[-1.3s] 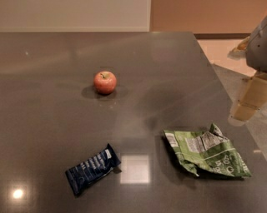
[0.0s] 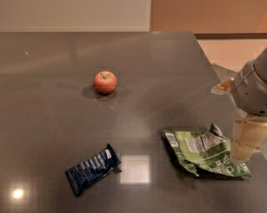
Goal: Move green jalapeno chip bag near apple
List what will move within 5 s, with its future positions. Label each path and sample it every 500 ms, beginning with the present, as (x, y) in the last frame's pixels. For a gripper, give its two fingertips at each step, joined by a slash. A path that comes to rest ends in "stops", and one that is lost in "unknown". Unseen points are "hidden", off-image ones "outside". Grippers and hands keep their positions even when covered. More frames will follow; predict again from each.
green jalapeno chip bag: (206, 153) (206, 153) (206, 153) (207, 153) (205, 142) (198, 125) (184, 105) (172, 90) (160, 83) (151, 83) (147, 87)
robot gripper: (212, 91)/(237, 161) (211, 101)/(236, 166) (209, 112)/(235, 170) (209, 123)/(232, 171) (209, 125)/(222, 151) (203, 116)/(210, 128) (190, 97)/(194, 106) (178, 83)/(182, 92) (166, 76)/(169, 85) (156, 74)/(158, 83) (150, 72)/(152, 84)

